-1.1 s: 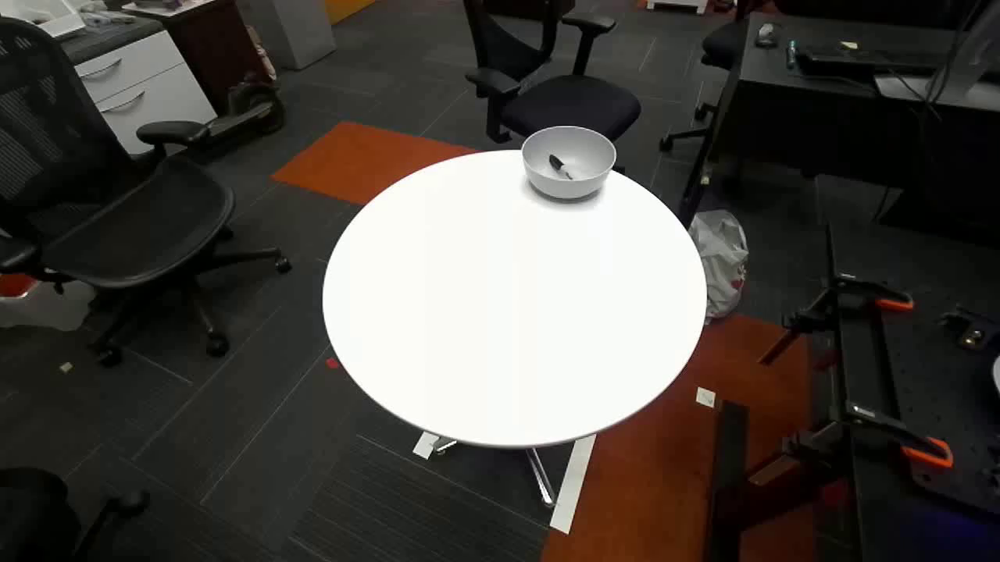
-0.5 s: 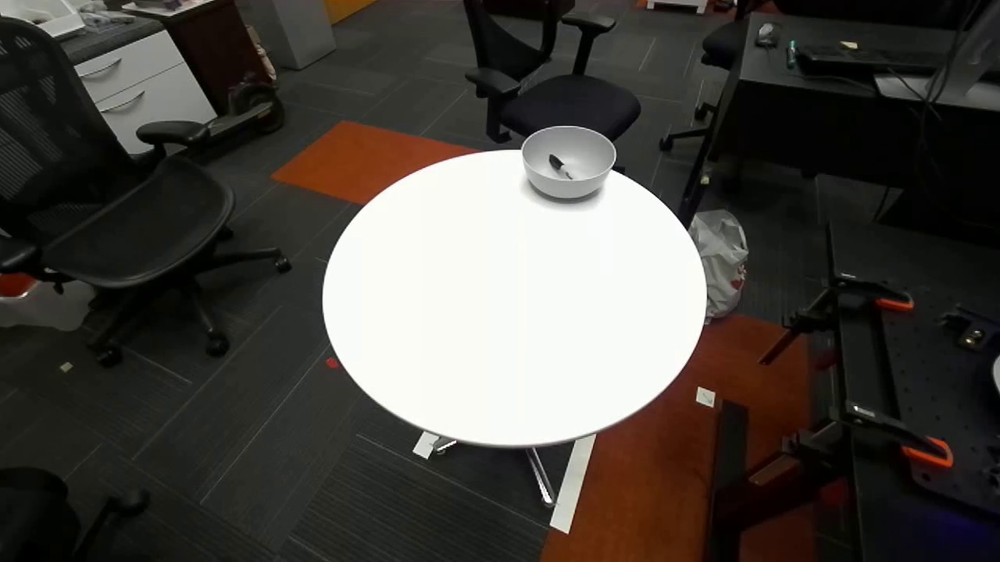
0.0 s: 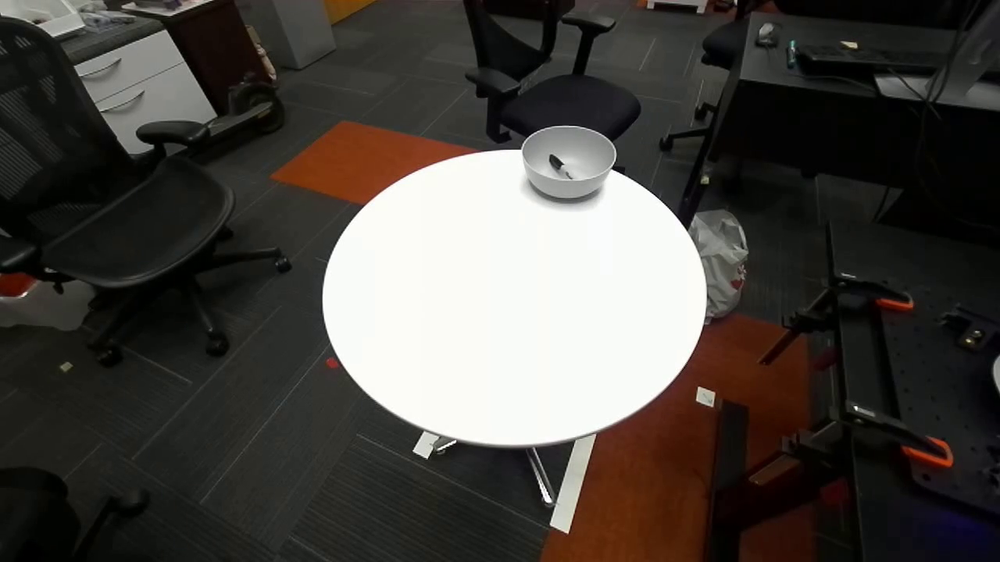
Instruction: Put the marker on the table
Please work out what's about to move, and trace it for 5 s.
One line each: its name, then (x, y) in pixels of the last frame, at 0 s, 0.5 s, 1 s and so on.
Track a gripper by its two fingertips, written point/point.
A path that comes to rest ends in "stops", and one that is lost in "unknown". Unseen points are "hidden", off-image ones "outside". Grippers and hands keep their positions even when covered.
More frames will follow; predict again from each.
gray marker with black cap: (564, 170) (564, 170) (564, 170) (564, 170) (564, 170) (564, 170) (564, 170) (564, 169) (562, 155) (589, 149) (623, 157)
gripper: outside (673, 66)/(623, 73) (636, 100)/(586, 108) (616, 122)/(569, 133) (601, 141)/(558, 153) (590, 152)/(549, 164) (583, 167)/(551, 177) (567, 171)/(558, 174) (558, 150)/(551, 152) (554, 75)/(546, 76) (603, 155)/(595, 157)

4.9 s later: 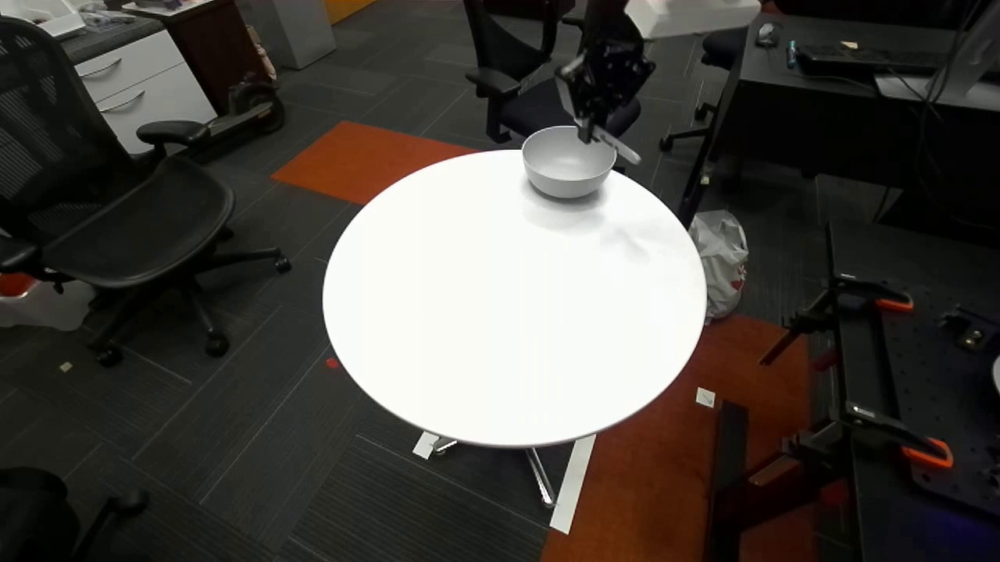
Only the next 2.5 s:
gray marker with black cap: (612, 144) (674, 233) (677, 260) (670, 264) (654, 272) (641, 278)
gripper: (593, 138)/(584, 140) (658, 226)/(649, 229) (664, 249)/(655, 252) (661, 246)/(652, 249) (672, 231)/(636, 242) (681, 169)/(627, 183)

